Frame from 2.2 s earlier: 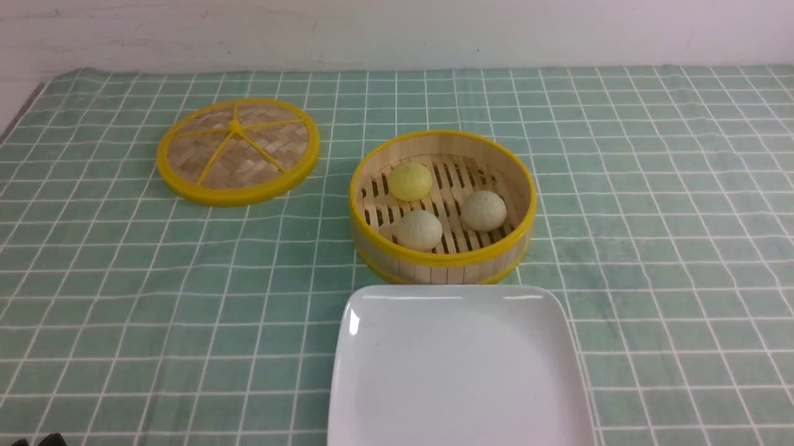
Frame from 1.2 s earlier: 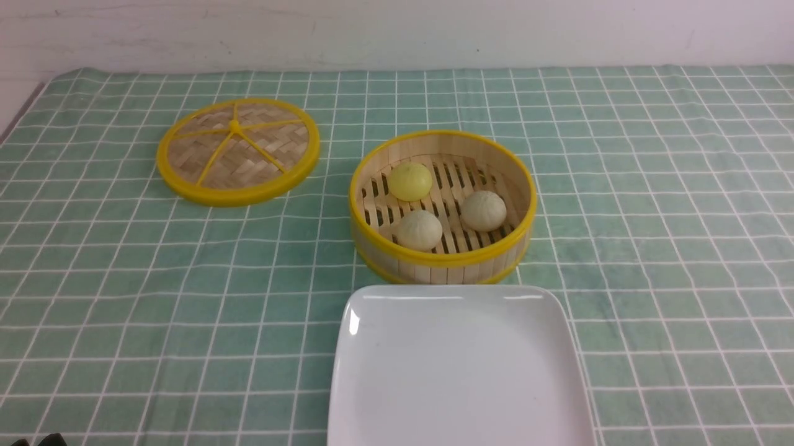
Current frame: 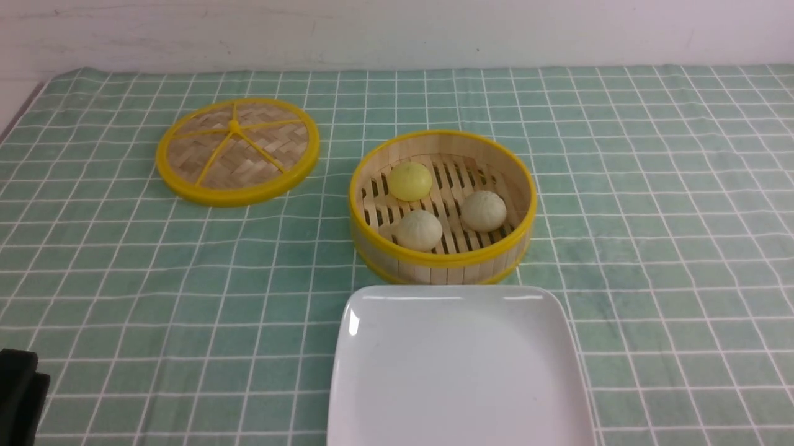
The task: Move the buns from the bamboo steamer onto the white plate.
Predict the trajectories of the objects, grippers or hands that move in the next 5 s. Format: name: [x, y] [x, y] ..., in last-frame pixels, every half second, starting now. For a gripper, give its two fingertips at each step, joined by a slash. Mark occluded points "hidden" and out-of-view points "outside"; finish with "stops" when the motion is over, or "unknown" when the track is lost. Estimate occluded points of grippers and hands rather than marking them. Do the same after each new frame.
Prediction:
beige bun: [484, 211] [484, 211] [484, 211] [486, 219] [496, 262] [506, 304] [511, 344] [503, 357] stops
beige bun: [419, 230] [419, 230] [419, 230] [419, 230] [419, 230] [419, 230] [419, 230] [419, 230] [419, 230] [419, 230] [414, 214]
robot's left gripper: [31, 377]/[19, 358] [61, 370]/[61, 370] [189, 436]/[190, 436] [217, 423]/[220, 422] [215, 422]/[220, 420] [205, 422]/[212, 420] [203, 422]/[211, 420] [198, 410]/[207, 407] [219, 273]/[238, 264] [390, 211]/[421, 204] [407, 219]/[436, 221]
robot's right gripper: outside outside [591, 343]/[592, 342] [493, 226]/[500, 224] [468, 220]/[494, 215] [524, 172]/[528, 171] [507, 341]/[511, 339] [504, 316]/[539, 297] outside outside outside

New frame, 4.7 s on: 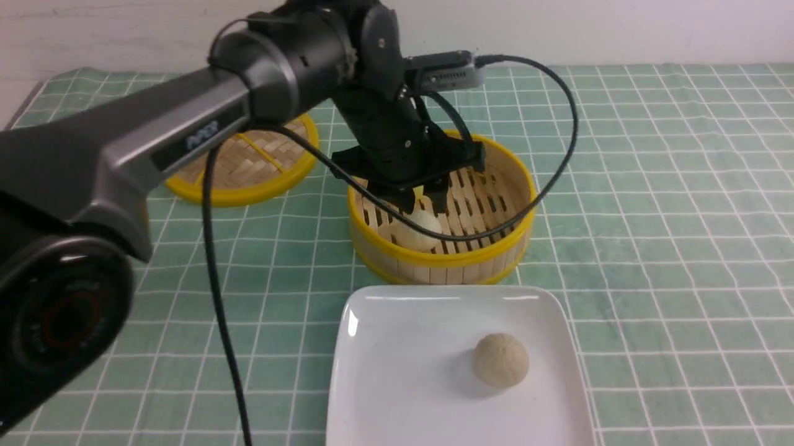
beige bun: [419, 230] [411, 203] [402, 175] [388, 349] [393, 372] stops
yellow bun: [409, 181] [409, 181] [409, 181] [409, 181] hidden [409, 181] [405, 180] [401, 178] [407, 180] [407, 183] [410, 236]
robot's left gripper: [414, 205]/[444, 204] [408, 231]/[424, 233] [397, 163]/[400, 164] [384, 337]/[392, 338] [380, 322]/[423, 330] [380, 170]/[382, 171] [421, 161]/[435, 161] [401, 168]/[443, 169] [387, 152]/[431, 156] [404, 187]/[408, 188] [393, 114]/[396, 114]

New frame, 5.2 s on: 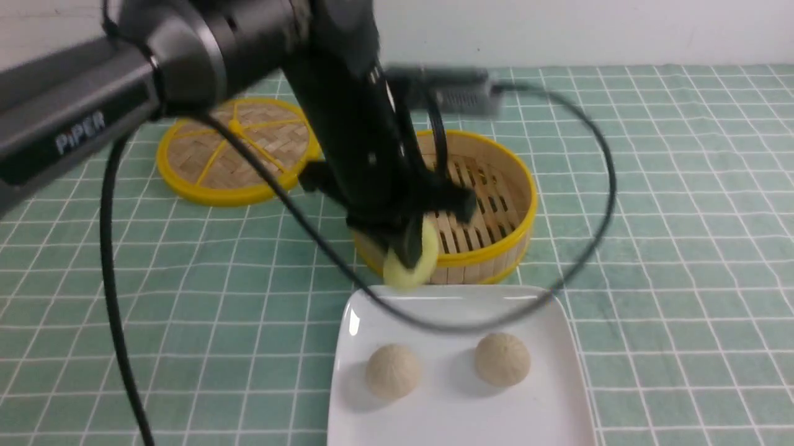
yellow bun: [411, 258] [436, 425] [453, 412] [448, 412] stops
robot's left gripper: [409, 259]/[411, 259] [441, 432]/[443, 433] [442, 402]/[471, 421] [446, 340]/[487, 366] [450, 334]/[469, 346] [453, 350]/[455, 352] [447, 358]/[449, 360] [440, 360]/[443, 362] [413, 296]/[416, 298] [254, 191]/[259, 193] [217, 262]/[220, 263]

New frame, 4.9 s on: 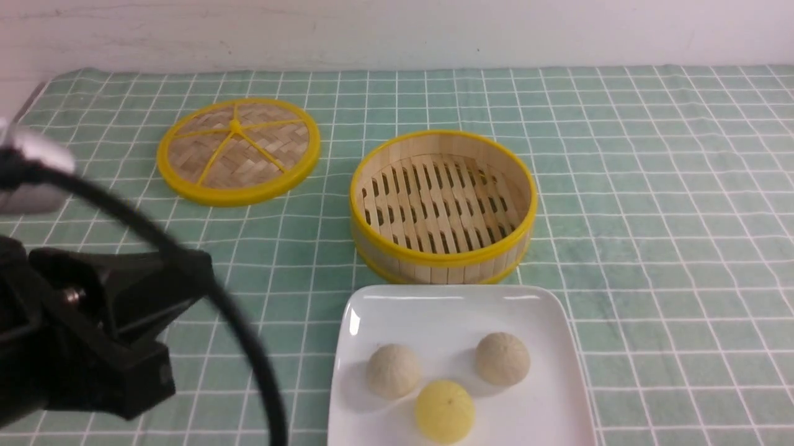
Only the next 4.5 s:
robot's left gripper: [198, 266]/[201, 267] [266, 331]/[269, 333] [250, 346]/[255, 349] [65, 330]/[73, 331] [19, 441]/[28, 439] outside outside outside outside unknown

